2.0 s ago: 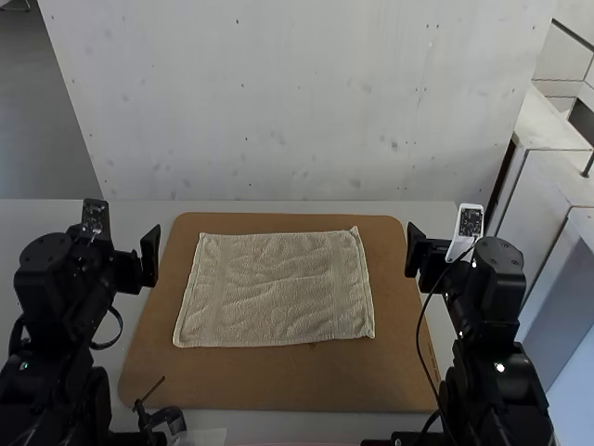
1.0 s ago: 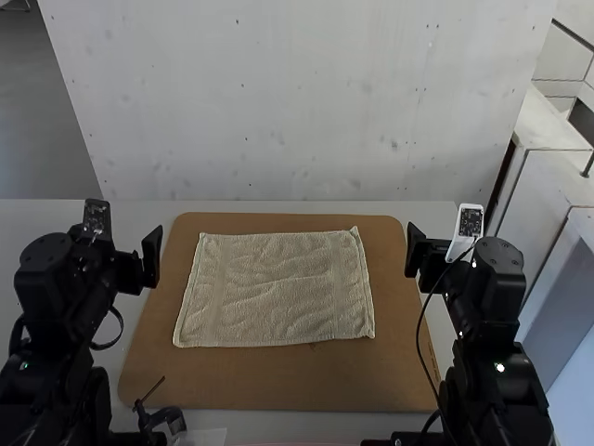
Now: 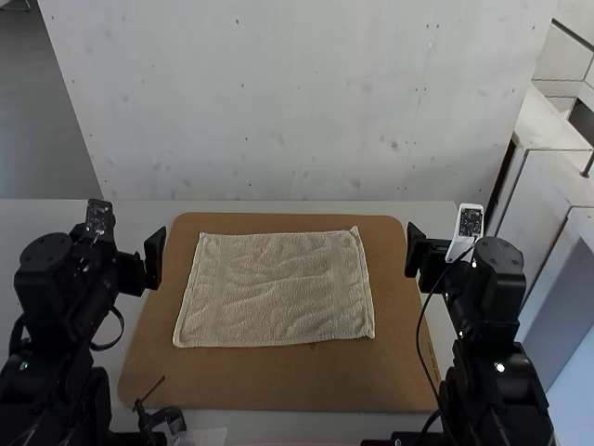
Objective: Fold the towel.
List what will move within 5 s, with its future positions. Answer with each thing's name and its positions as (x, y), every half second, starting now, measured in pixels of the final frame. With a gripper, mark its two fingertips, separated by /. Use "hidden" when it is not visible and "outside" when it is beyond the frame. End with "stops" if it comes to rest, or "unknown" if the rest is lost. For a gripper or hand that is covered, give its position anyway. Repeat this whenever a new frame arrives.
left gripper: (112, 218)/(165, 228) (103, 191)/(157, 201) (100, 161)/(155, 171) (118, 178)/(167, 182) (131, 208)/(175, 209) (131, 205)/(175, 205) (134, 205)/(178, 205) (135, 213)/(178, 213) (155, 226)/(196, 226) (174, 235)/(211, 237) (188, 238)/(215, 241)
right gripper: (409, 222)/(463, 226) (409, 220)/(464, 223) (413, 175)/(469, 181) (389, 186)/(438, 192) (352, 214)/(393, 217) (344, 221)/(383, 225) (341, 236)/(377, 238) (351, 240)/(363, 241) (354, 240)/(359, 241) stops

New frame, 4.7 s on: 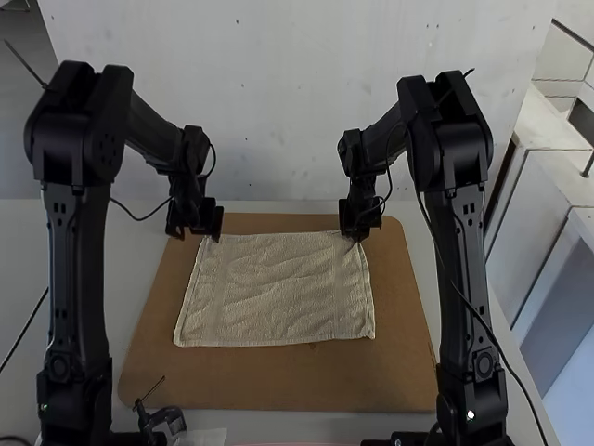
beige towel: (278, 289) (278, 289) (278, 288) (279, 276) (280, 260) (280, 244) (280, 254) (280, 263) (279, 269) stops
left gripper: (181, 238)/(216, 241) (192, 239)/(214, 241) (203, 240)/(211, 241) (203, 230)/(209, 231) (200, 218)/(206, 219) (197, 206)/(203, 207) (193, 227)/(200, 228) (190, 246)/(197, 246) (188, 261)/(195, 262) (189, 266)/(196, 267) (195, 264)/(201, 264)
right gripper: (353, 241)/(358, 242) (352, 238)/(358, 239) (352, 236)/(357, 237) (353, 227)/(358, 228) (354, 216)/(359, 217) (355, 205)/(360, 206) (356, 229)/(361, 230) (356, 245)/(362, 246) (356, 257)/(361, 258) (353, 254)/(358, 255) (351, 254)/(357, 255)

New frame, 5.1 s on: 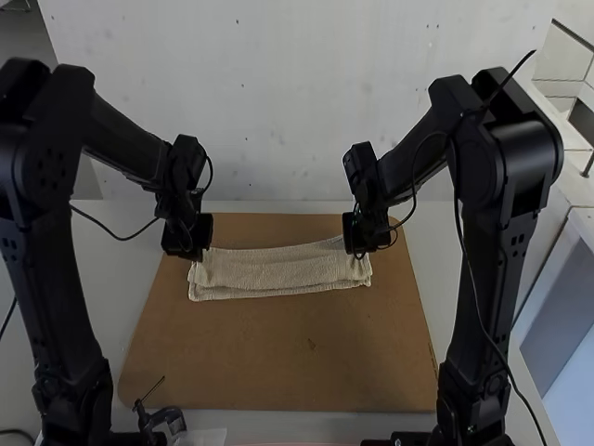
beige towel: (280, 269) (279, 273) (279, 273) (279, 273) (280, 273) (307, 272) (335, 271) (343, 270) (335, 269) (320, 267) (309, 267)
left gripper: (196, 260)/(202, 261) (172, 264)/(208, 264) (154, 231)/(195, 229) (144, 217)/(187, 215) (141, 210)/(184, 205) (139, 210)/(181, 206) (136, 211)/(179, 206) (138, 209)/(180, 203) (137, 208)/(181, 203) (132, 214)/(175, 208) (128, 217)/(172, 210)
right gripper: (352, 254)/(357, 255) (347, 254)/(367, 255) (349, 258)/(377, 261) (350, 270)/(380, 274) (359, 269)/(366, 271) (389, 266)/(395, 268) (418, 262)/(425, 264) (412, 253)/(419, 254) (378, 238)/(384, 239) (327, 242)/(334, 241) (290, 245)/(296, 244)

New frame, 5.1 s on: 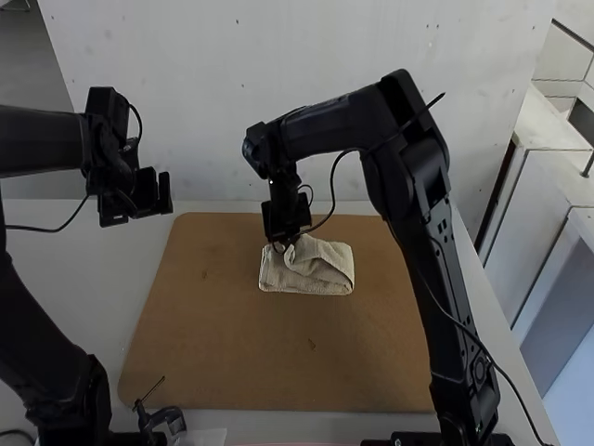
beige towel: (307, 267) (305, 266) (303, 265) (303, 266) (303, 267) (298, 266) stops
right gripper: (283, 245)/(290, 244) (265, 245)/(287, 240) (270, 211)/(282, 209) (277, 238)/(283, 238) (275, 260)/(282, 259) (262, 269)/(268, 268) (266, 256)/(281, 254) (285, 229)/(313, 226) (312, 202)/(352, 202) (360, 189)/(403, 197) (391, 191)/(434, 202)

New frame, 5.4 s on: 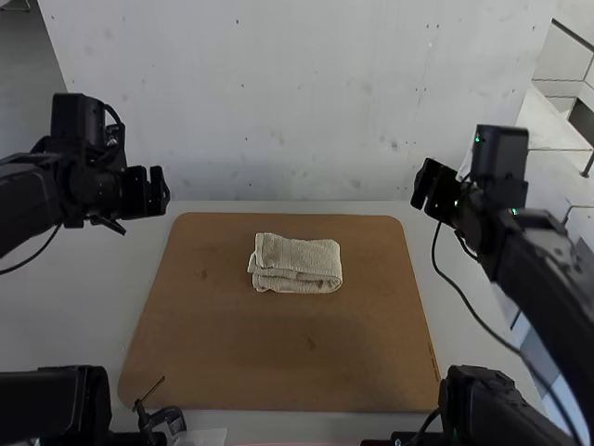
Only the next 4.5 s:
left gripper: (122, 198)/(169, 195) (114, 200)/(163, 200) (100, 197)/(154, 197) (97, 212)/(151, 211) (95, 220)/(148, 218) (91, 224)/(145, 222) (89, 230)/(143, 227) (90, 235)/(145, 235) stops
right gripper: (415, 192)/(459, 206) (411, 182)/(461, 195) (410, 183)/(461, 195) (409, 188)/(461, 198) (410, 200)/(462, 210) (411, 214)/(464, 223) (413, 229)/(466, 238) (414, 242)/(468, 251) stops

